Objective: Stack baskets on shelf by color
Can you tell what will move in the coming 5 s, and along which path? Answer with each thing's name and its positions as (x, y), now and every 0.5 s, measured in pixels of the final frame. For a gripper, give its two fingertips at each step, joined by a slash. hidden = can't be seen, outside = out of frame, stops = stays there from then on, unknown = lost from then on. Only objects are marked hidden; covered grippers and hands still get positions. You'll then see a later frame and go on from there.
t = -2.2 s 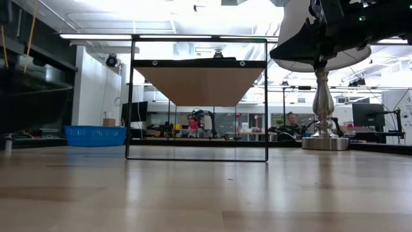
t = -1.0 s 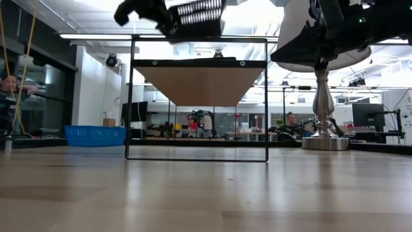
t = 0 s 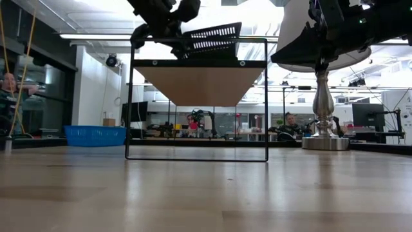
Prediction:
black plastic basket: (209, 44) (209, 52) (209, 59) (209, 66) stops
robot's left gripper: (185, 50)/(185, 50) (183, 50)/(188, 48) (191, 30)/(200, 24) (185, 37)/(194, 32) (172, 42)/(176, 41) (147, 30)/(147, 30) (115, 9)/(115, 9) stops
robot's right gripper: (271, 59)/(271, 59) (271, 59)/(271, 59) (272, 59)/(272, 59) (272, 59)/(272, 59) (272, 59)/(272, 59) (270, 53)/(270, 53) (269, 46)/(269, 46) (280, 8)/(280, 8) outside outside outside

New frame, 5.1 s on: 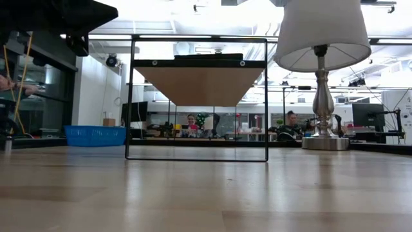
blue plastic basket: hidden hidden hidden hidden (213, 10) (203, 19) (190, 45) (182, 50) stops
robot's left gripper: (116, 12)/(116, 11) (116, 11)/(116, 11) (116, 12)/(116, 11) (116, 11)/(116, 11) (116, 11)/(116, 11) (116, 11)/(116, 11) (116, 11)/(116, 11) (116, 12)/(116, 11) (118, 22)/(118, 21) (111, 5)/(111, 5) outside
robot's right gripper: outside outside outside outside (239, 6)/(239, 6) (233, 21)/(233, 21) (228, 33)/(233, 36) (233, 30)/(245, 36) (299, 25)/(306, 26) (326, 73)/(329, 75) (297, 66)/(299, 70)

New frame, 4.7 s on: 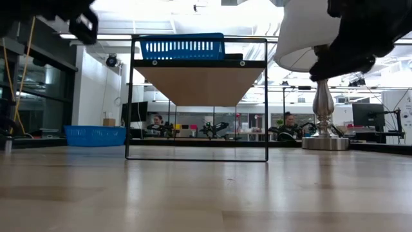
robot's left gripper: outside (48, 19)/(28, 5) outside outside outside outside outside outside outside outside (143, 21)/(144, 21)
robot's right gripper: (311, 74)/(312, 79) (296, 65)/(298, 68) stops

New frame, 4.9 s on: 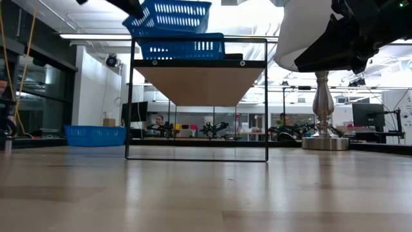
blue plastic basket: (182, 50) (182, 50) (191, 50) (190, 49) (192, 49) (199, 48) (202, 47) stops
blue plastic basket: (169, 21) (184, 18) (189, 37) (190, 41) (193, 36) (199, 40) (202, 41) stops
robot's left gripper: (141, 17)/(141, 17) (156, 20)/(156, 20) (160, 31)/(163, 30) (159, 29)/(165, 26) (164, 15)/(173, 9) (162, 11)/(169, 3) outside outside outside (210, 22)/(210, 22) outside

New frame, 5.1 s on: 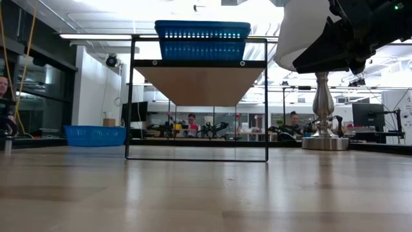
blue plastic basket: (95, 136) (95, 136) (95, 136) (95, 136) (98, 134) (101, 131) (112, 110) (134, 63) (156, 16) (185, 1) (193, 3)
robot's left gripper: outside (114, 58)/(114, 58) (83, 92)/(82, 95) (83, 112)/(78, 117) (81, 120)/(74, 126) (95, 126)/(90, 131) (91, 133)/(90, 133) (100, 99)/(100, 99) (133, 23)/(133, 23) outside (171, 5)/(171, 6)
robot's right gripper: (294, 65)/(297, 70) (293, 64)/(297, 69) (293, 65)/(297, 69) (293, 64)/(297, 69) (293, 64)/(297, 69) (293, 64)/(297, 68) (286, 72)/(290, 76) stops

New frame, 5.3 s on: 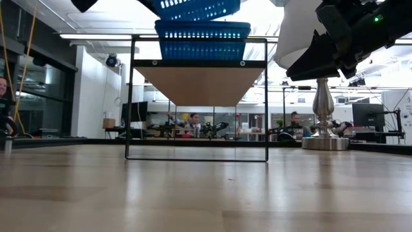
blue plastic basket: (195, 5) (193, 6) (197, 32) stops
robot's left gripper: (161, 14)/(161, 14) (159, 18)/(158, 19) (163, 16)/(154, 23) (165, 11)/(154, 22) (142, 10)/(142, 11) outside (138, 1)/(138, 1) (143, 10)/(143, 10) (142, 8)/(142, 8) (143, 11)/(143, 11) (129, 26)/(129, 26)
robot's right gripper: (287, 74)/(291, 78) (287, 74)/(290, 77) (287, 74)/(291, 78) (287, 74)/(291, 78) (287, 74)/(291, 78) (287, 74)/(291, 78) (288, 64)/(291, 68) outside/(313, 7) outside (289, 10)/(289, 10) (308, 5)/(308, 5)

